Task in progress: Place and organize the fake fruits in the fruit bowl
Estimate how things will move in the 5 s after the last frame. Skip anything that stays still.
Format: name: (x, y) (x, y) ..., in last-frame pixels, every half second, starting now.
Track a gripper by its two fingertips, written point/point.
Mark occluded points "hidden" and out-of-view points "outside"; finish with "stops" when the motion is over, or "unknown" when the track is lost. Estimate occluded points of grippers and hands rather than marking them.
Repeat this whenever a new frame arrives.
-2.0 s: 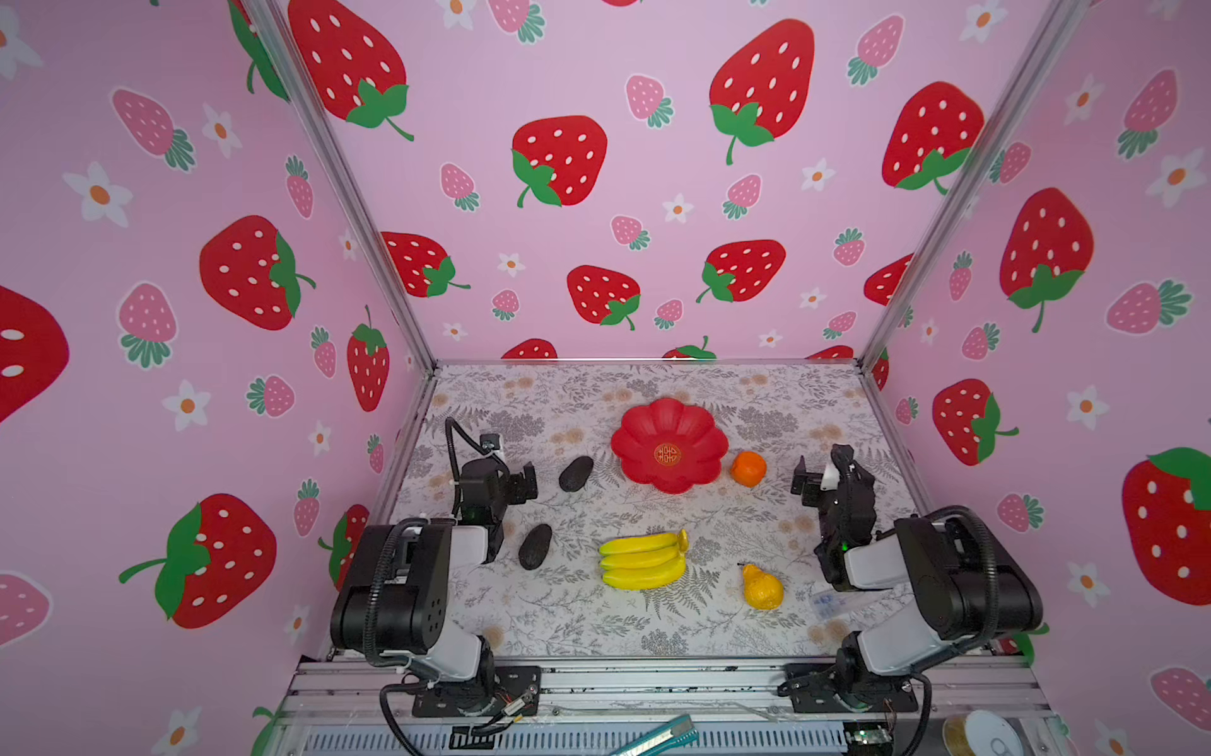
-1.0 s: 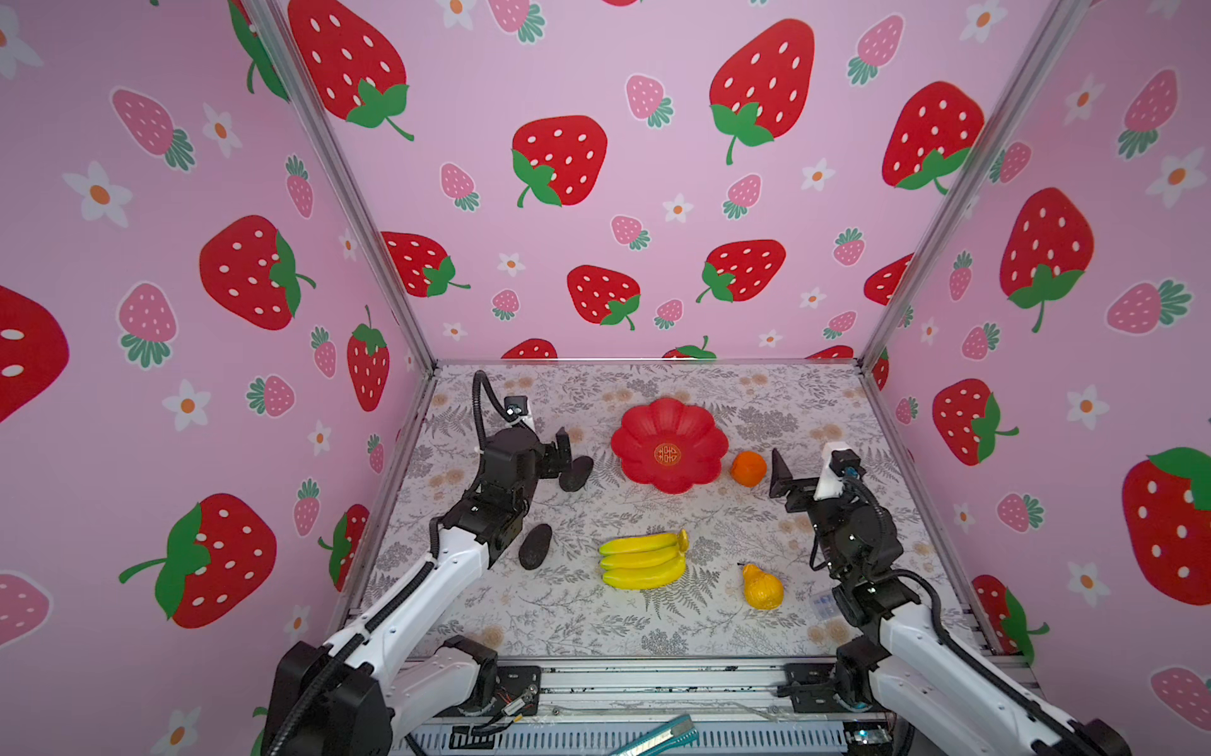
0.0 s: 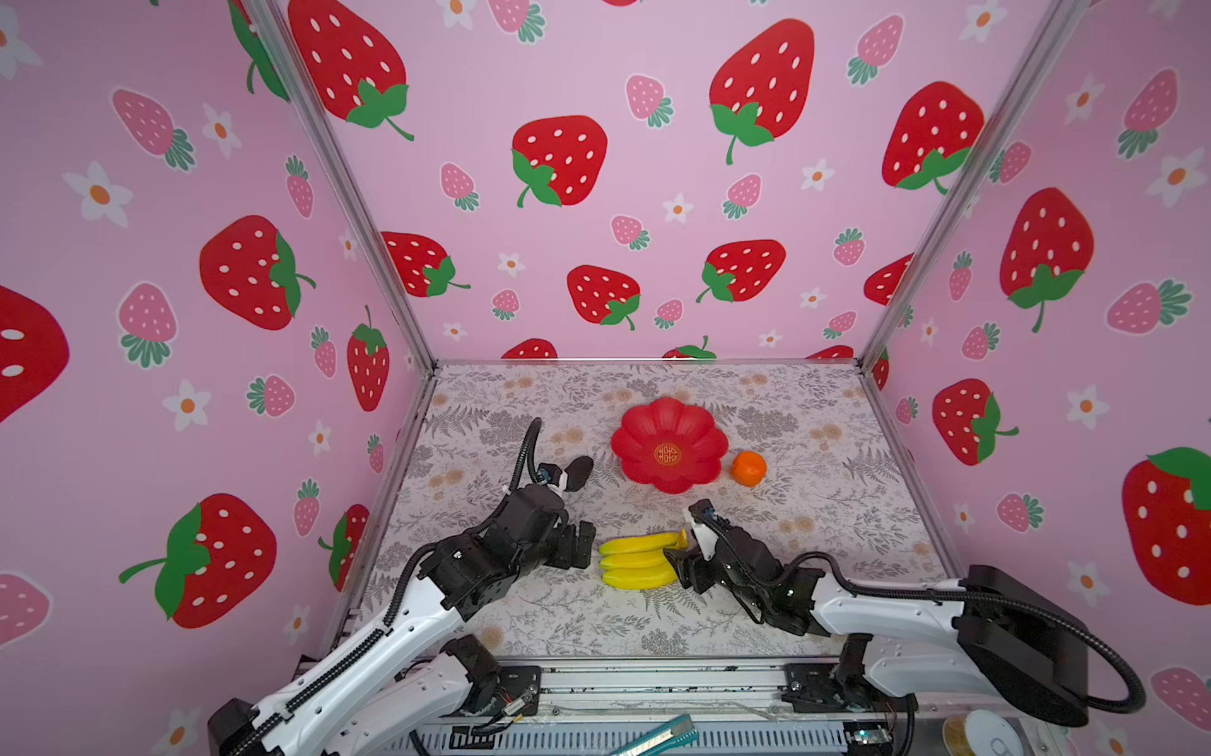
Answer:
yellow banana bunch: (643, 559) (641, 571) (642, 493) (671, 447) stops
dark avocado: (575, 472) (575, 472) (575, 472) hidden hidden (575, 472) (575, 472) (574, 472) (594, 440) (642, 414) (644, 422)
left gripper: (587, 525)/(522, 522) (583, 524)/(518, 520) (593, 510)/(532, 504) (626, 483)/(573, 472) (628, 471)/(575, 462) (614, 459)/(562, 454) (593, 469)/(544, 467) (589, 475)/(549, 473) (609, 441)/(573, 437) (655, 418)/(623, 411) (657, 426)/(624, 416)
right gripper: (668, 556)/(696, 535) (670, 544)/(687, 535) (672, 472)/(689, 460) (698, 435)/(710, 423) (690, 436)/(704, 423) (684, 440)/(704, 425) (663, 467)/(702, 442) (657, 495)/(699, 464) (688, 487)/(725, 461) (698, 478)/(736, 455) (698, 478)/(736, 455)

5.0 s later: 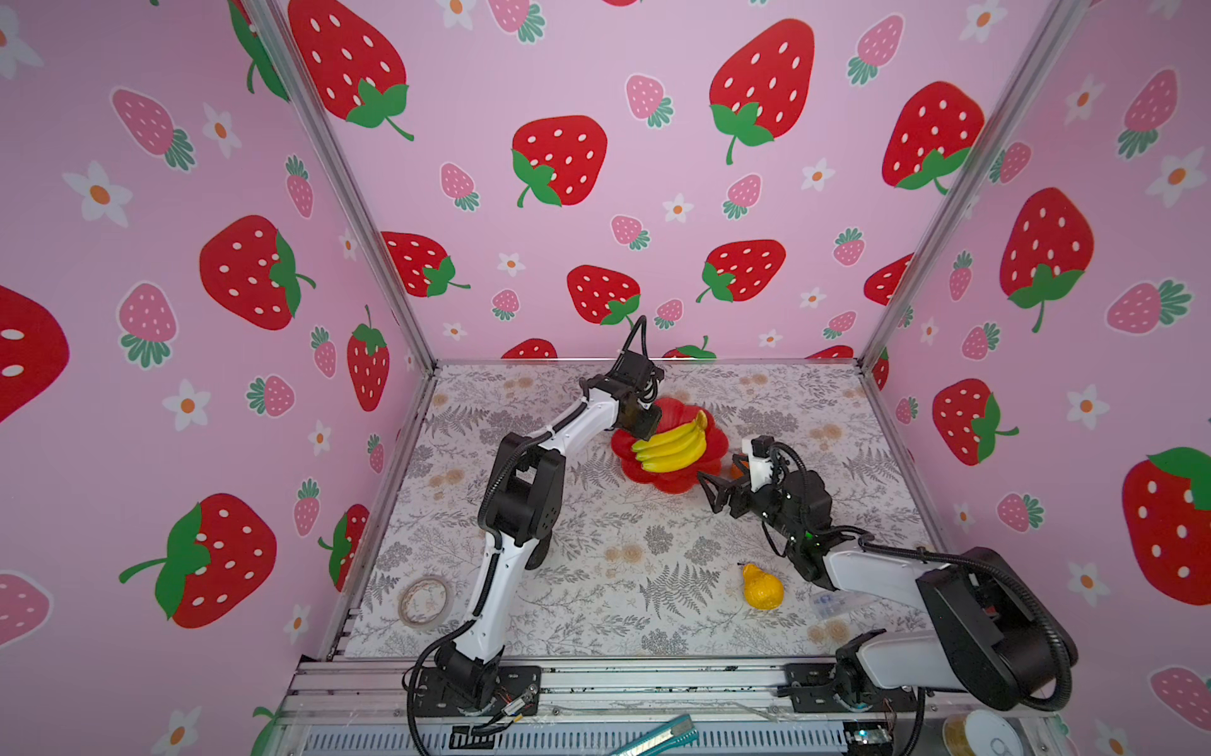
dark avocado: (536, 546) (536, 546) (536, 546) (537, 548) (548, 541) (624, 450) (634, 450) (634, 452) (638, 457) hidden hidden
left gripper: (657, 425)/(624, 416) (653, 434)/(611, 423) (588, 473)/(536, 468) (571, 532)/(515, 532) (571, 541)/(523, 541) (640, 455)/(604, 450) (649, 455)/(611, 450) (649, 457)/(611, 452) (665, 451)/(615, 441) (674, 471)/(625, 453) (674, 501)/(627, 477)
right gripper: (698, 478)/(736, 455) (695, 480)/(733, 457) (675, 494)/(712, 467) (671, 500)/(702, 470) (664, 504)/(690, 471) (693, 484)/(723, 463) (694, 482)/(725, 461) (696, 480)/(725, 461) (721, 471)/(753, 457) (740, 462)/(777, 458) (734, 460)/(773, 456)

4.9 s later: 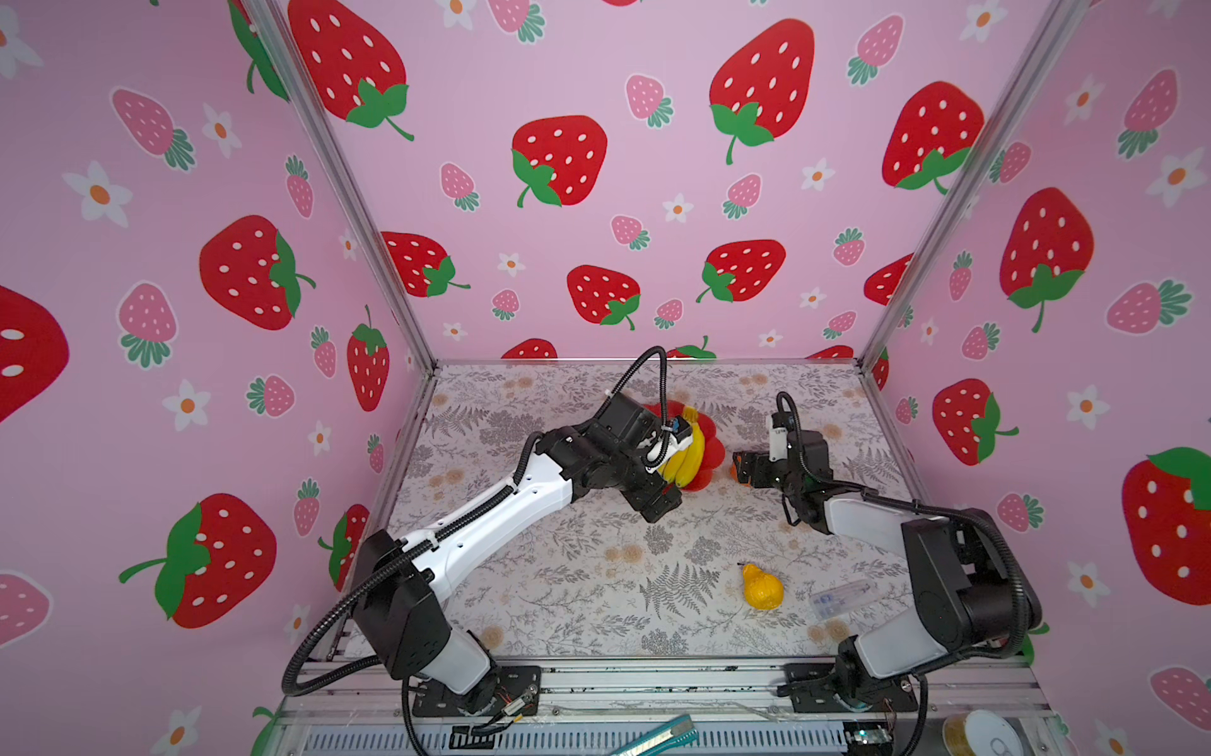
orange: (747, 467) (747, 465) (737, 451) (718, 446) (701, 438) (678, 437) (662, 438) stops
left gripper: (675, 503)/(628, 478) (670, 495)/(624, 471) (656, 481)/(613, 456) (649, 472)/(607, 448) (646, 470)/(604, 446) (631, 456)/(586, 437) (623, 444)/(574, 427) (626, 445)/(576, 427) (670, 511)/(619, 489) (685, 539)/(633, 517) (687, 542)/(634, 522)
right gripper: (734, 459)/(774, 455) (734, 465)/(768, 458) (724, 455)/(757, 448) (705, 450)/(737, 443) (688, 444)/(720, 436) (666, 444)/(696, 433) (649, 445)/(679, 432) (656, 440)/(690, 422) (702, 493)/(756, 485) (729, 558)/(786, 553) (740, 584)/(784, 580)

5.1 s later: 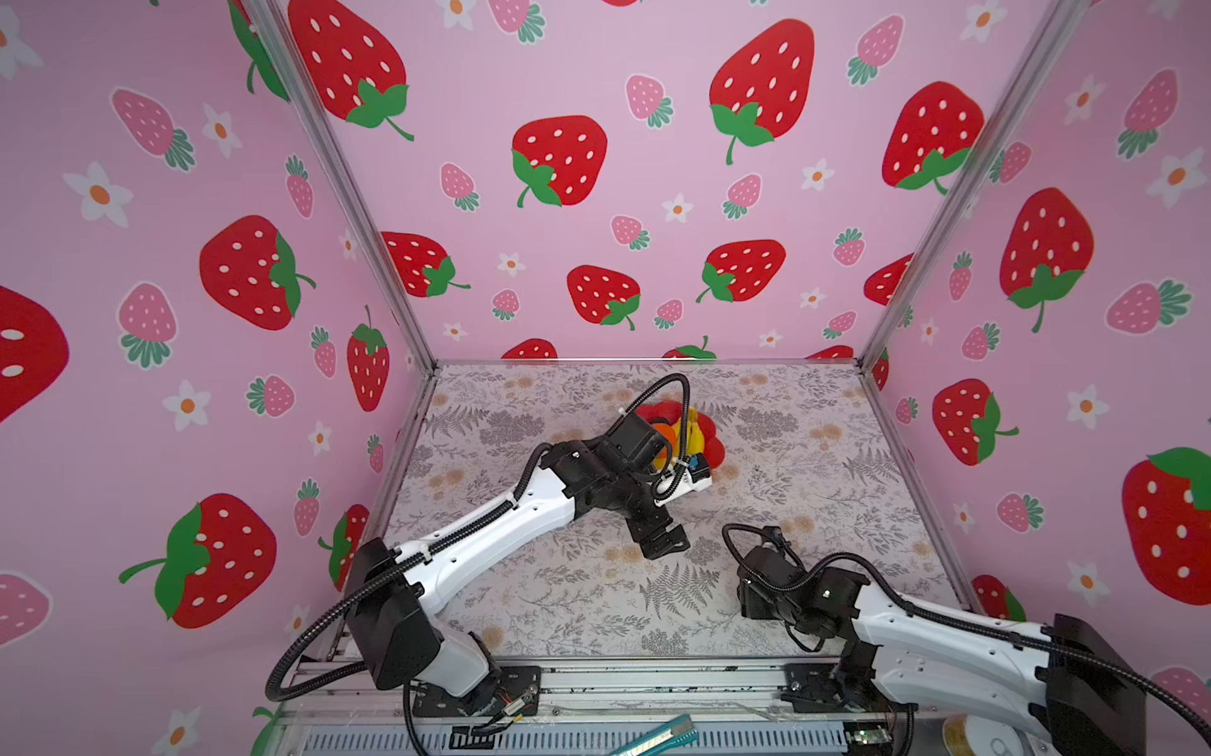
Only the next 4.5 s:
yellow pear: hidden (713, 472) (702, 431) (702, 437) (702, 448) stops
left gripper: (687, 542)/(634, 522) (647, 484)/(602, 462) (626, 461)/(583, 440) (626, 461)/(583, 440) (626, 461)/(583, 440) (626, 461)/(583, 440) (579, 452)/(524, 445) (534, 480)/(475, 479) (525, 468)/(468, 468) (526, 465)/(469, 465)
right gripper: (742, 588)/(781, 584) (699, 486)/(735, 477) (689, 443)/(721, 433) (691, 448)/(721, 439) (689, 454)/(723, 442) (696, 442)/(738, 431) (779, 443)/(832, 445) (803, 462)/(859, 466) (792, 463)/(849, 463) (791, 459)/(848, 459)

